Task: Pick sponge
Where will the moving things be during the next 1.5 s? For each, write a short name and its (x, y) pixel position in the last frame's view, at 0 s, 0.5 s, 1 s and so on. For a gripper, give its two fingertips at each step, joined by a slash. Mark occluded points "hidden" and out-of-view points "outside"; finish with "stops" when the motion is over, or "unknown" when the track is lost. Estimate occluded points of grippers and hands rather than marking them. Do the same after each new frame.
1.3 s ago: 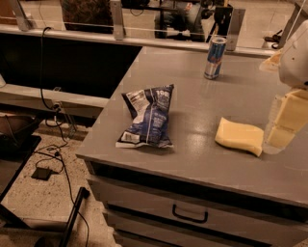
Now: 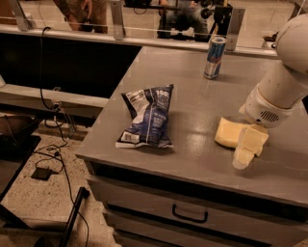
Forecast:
robot gripper: (239, 166)/(241, 111) (237, 161)/(239, 118) (235, 155)/(237, 125) (236, 152)/(238, 126)

